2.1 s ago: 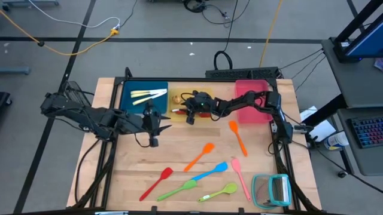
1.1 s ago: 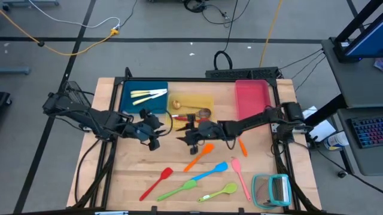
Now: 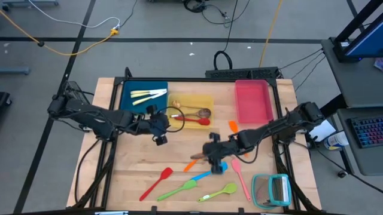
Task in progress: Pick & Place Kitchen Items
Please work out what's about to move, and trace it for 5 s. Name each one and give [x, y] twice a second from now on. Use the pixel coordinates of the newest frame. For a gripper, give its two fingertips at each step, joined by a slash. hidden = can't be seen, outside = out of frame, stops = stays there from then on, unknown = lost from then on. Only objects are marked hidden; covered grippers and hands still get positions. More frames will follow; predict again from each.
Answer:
lime green spoon: [219, 192] [219, 192] [219, 192] [219, 192] [219, 192] [215, 185] [206, 160] [200, 133] [192, 114] [192, 120] [193, 124]
robot's left gripper: [169, 119]/[171, 125] [169, 114]/[172, 119] [172, 109]/[174, 114] [171, 101]/[173, 106] [169, 97]/[172, 101] stops
robot's right gripper: [203, 160]/[203, 155] [206, 181]/[204, 175] [216, 188]/[216, 182] [216, 196]/[217, 191] [215, 194]/[214, 189] [212, 187]/[212, 185] [200, 161]/[200, 159] [195, 131]/[196, 129] [188, 112]/[189, 111] [187, 118]/[187, 117] [186, 121]/[187, 116]

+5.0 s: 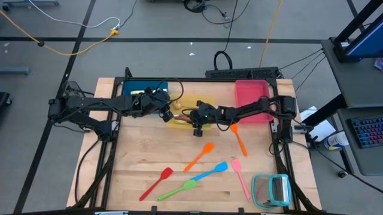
robot's right gripper: [186, 121]/[187, 116] [190, 134]/[190, 129] [200, 165]/[198, 159] [204, 174]/[202, 167] [218, 171]/[217, 165] [221, 169]/[220, 163] [224, 164]/[223, 158] [224, 164]/[223, 158] [218, 164]/[218, 163] [216, 165]/[216, 165] [218, 166]/[217, 161]

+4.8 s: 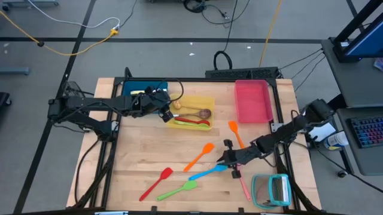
blue spatula: [209, 171] [209, 171] [208, 171] [208, 167] [209, 160] [209, 153] [233, 106] [238, 106] [243, 106] [248, 105] [248, 105]
robot's left gripper: [169, 97]/[172, 101] [169, 97]/[172, 101] [169, 97]/[172, 101] [169, 97]/[172, 101] [169, 97]/[172, 101] [169, 97]/[172, 101] [169, 97]/[172, 101] [169, 97]/[172, 101] [170, 96]/[173, 100] [171, 96]/[174, 100] [176, 122]/[178, 126]
robot's right gripper: [217, 164]/[217, 162] [222, 170]/[221, 164] [221, 171]/[219, 164] [222, 168]/[221, 163] [220, 167]/[219, 166] [222, 153]/[222, 152] [244, 113]/[244, 113] [258, 110]/[259, 110] [256, 109]/[258, 108] [243, 103]/[247, 101] [230, 109]/[232, 106]

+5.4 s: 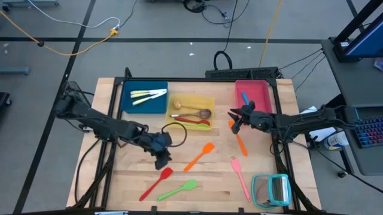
robot's left gripper: [171, 155]/[172, 160] [160, 173]/[163, 176] [165, 169]/[167, 173] [167, 169]/[168, 174] [164, 172]/[166, 177] [161, 174]/[163, 179] [162, 174]/[163, 175] [166, 168]/[166, 168] [165, 172]/[165, 173] [164, 174]/[167, 178] [165, 173]/[167, 178]
robot's right gripper: [228, 111]/[230, 109] [224, 106]/[226, 102] stops

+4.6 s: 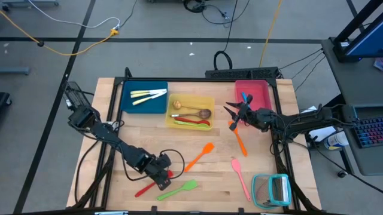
red spatula: [154, 183] [155, 184] [157, 186] [158, 189] [160, 179] [167, 162] [177, 146] [186, 130] [199, 122] [212, 120] [244, 115]
robot's left gripper: [165, 174]/[168, 179] [165, 173]/[167, 178] [168, 179]/[170, 184] [167, 185]/[167, 186] [171, 178]/[171, 178] [185, 145]/[185, 145] [201, 125]/[201, 126] [204, 125]/[204, 125] [203, 124]/[204, 125] [203, 124]/[203, 126] [201, 121]/[203, 127]
robot's right gripper: [224, 105]/[226, 102] [224, 105]/[226, 102] [224, 106]/[226, 103] [224, 106]/[226, 103] [224, 106]/[226, 103] [216, 124]/[216, 120] [210, 128]/[210, 124] [205, 127]/[205, 123] [205, 125]/[205, 125] [209, 119]/[209, 119] [235, 112]/[236, 112]

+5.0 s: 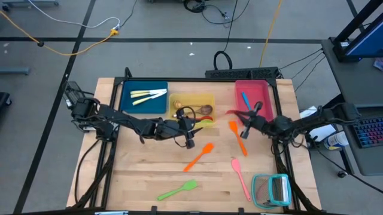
red spatula: [244, 115] [256, 112] [260, 110] [257, 110] [253, 111] stops
robot's right gripper: [235, 112]/[236, 112] [244, 104]/[245, 104] [256, 99]/[256, 99] [257, 99]/[259, 99] [248, 103]/[252, 101] [242, 107]/[246, 103] [239, 116]/[241, 113] [238, 128]/[238, 128] [241, 128]/[241, 128] [243, 123]/[243, 123] [244, 119]/[244, 119]

